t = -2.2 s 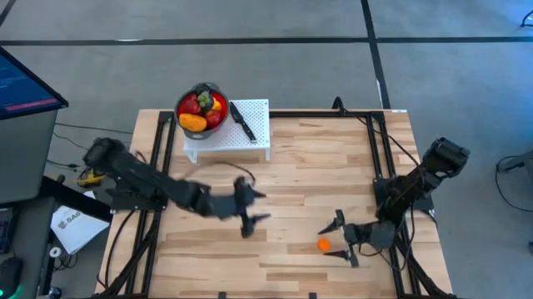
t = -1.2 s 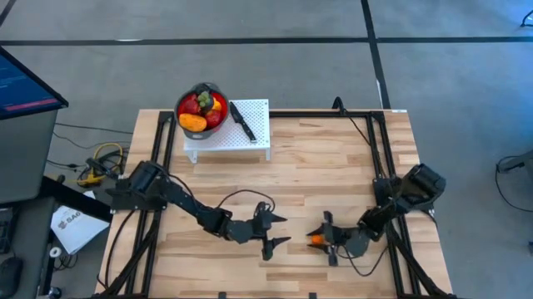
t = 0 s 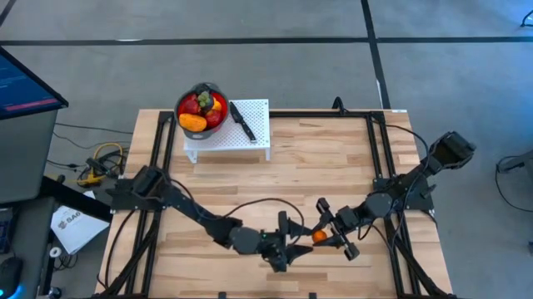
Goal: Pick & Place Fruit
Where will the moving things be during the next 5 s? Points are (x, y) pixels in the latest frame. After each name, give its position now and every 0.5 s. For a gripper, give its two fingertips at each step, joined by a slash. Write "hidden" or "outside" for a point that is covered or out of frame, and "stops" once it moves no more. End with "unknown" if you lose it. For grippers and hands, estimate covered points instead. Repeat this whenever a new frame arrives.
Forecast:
small orange: (319, 237) (314, 230) (314, 231) (311, 237) hidden hidden hidden hidden hidden hidden (205, 104)
dark mangosteen with green cap: (206, 100) (206, 100) (206, 100) (206, 100) (206, 100) (208, 100) (213, 100) (219, 100) stops
robot's left gripper: (315, 235)/(313, 251) (320, 225)/(317, 241) (319, 227)/(317, 238) (317, 230)/(316, 239) (299, 248)/(297, 257) (249, 209)/(250, 217) (229, 115)/(235, 121) (210, 95)/(218, 99) (201, 93)/(208, 95) (198, 98)/(209, 102) (190, 92)/(205, 97)
robot's right gripper: (312, 245)/(308, 237) (307, 239)/(303, 230) (307, 238)/(302, 229) (311, 247)/(300, 231) (315, 246)/(304, 230) (303, 244)/(297, 228) (295, 249)/(289, 233) stops

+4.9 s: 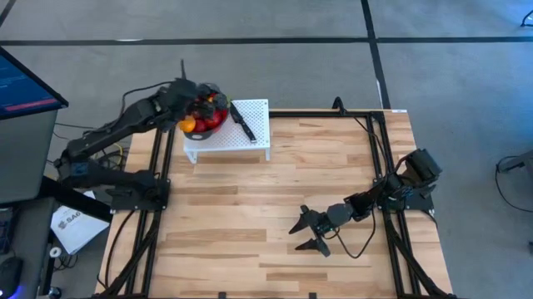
robot's left gripper: (191, 93)/(205, 97) (199, 104)/(209, 110) (187, 134)/(189, 135) (182, 126)/(182, 126) (188, 124)/(188, 124) (206, 146)/(206, 147) (233, 166)/(233, 166) (244, 175)/(244, 176) (249, 177)/(249, 177) (258, 175)/(258, 175) (245, 169)/(245, 169)
robot's right gripper: (295, 249)/(289, 234) (294, 247)/(289, 232) (293, 247)/(288, 232) (293, 247)/(287, 232) (293, 247)/(288, 232) (298, 232)/(294, 215) (314, 195)/(310, 180) (337, 178)/(334, 163) (337, 172)/(338, 158) (334, 174)/(336, 159) (331, 170)/(334, 157)

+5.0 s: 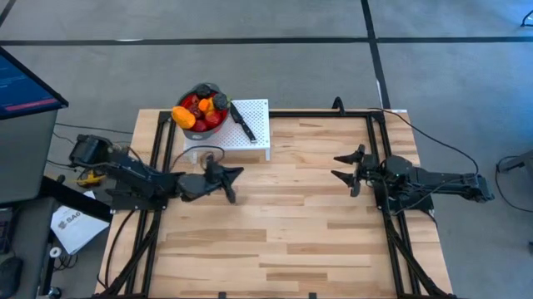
robot's left gripper: (245, 169)/(245, 169) (226, 172)/(226, 172) (211, 176)/(211, 176) (210, 186)/(210, 186) (213, 188)/(213, 188) (212, 187)/(212, 187) (209, 176)/(209, 176) stops
robot's right gripper: (331, 170)/(334, 157) (332, 168)/(332, 167) (332, 168)/(332, 168) (331, 168)/(331, 168) (331, 169)/(331, 169) (331, 169)/(331, 169) (331, 169)/(331, 169) (331, 169)/(331, 169) (331, 169)/(331, 169) (331, 169)/(331, 169) (334, 172)/(334, 171)

